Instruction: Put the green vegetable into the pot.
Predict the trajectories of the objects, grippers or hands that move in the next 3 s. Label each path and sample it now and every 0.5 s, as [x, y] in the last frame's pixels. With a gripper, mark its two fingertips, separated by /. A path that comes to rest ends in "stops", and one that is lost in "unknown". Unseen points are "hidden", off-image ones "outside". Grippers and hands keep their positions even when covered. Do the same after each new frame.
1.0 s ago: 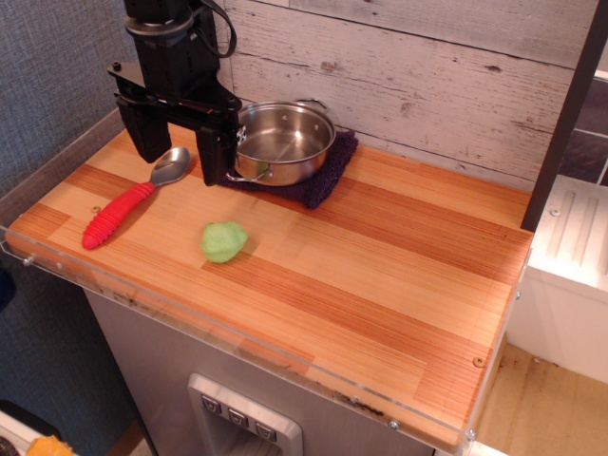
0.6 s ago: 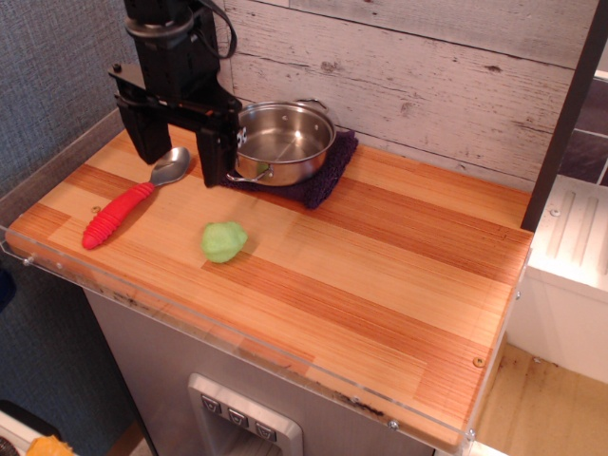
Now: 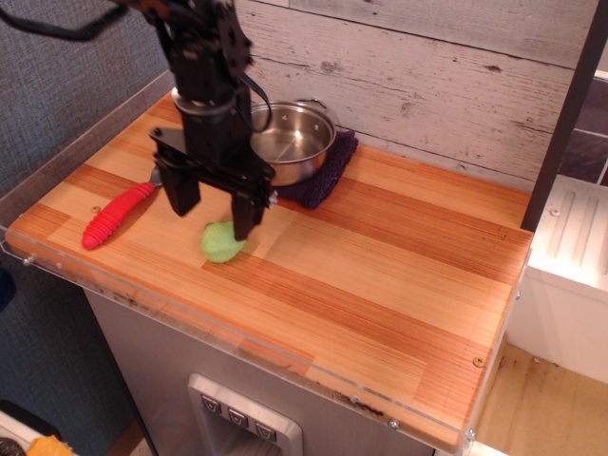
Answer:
green toy vegetable: [223, 241] [221, 236] [213, 208] [211, 169] [236, 84] [263, 108] [298, 143]
black robot gripper: [185, 213]/[243, 237] [186, 227]/[243, 253] [183, 205]/[234, 233] [186, 171]/[233, 199] [212, 89]/[257, 108] [225, 103]/[274, 122] [225, 104]/[279, 124]

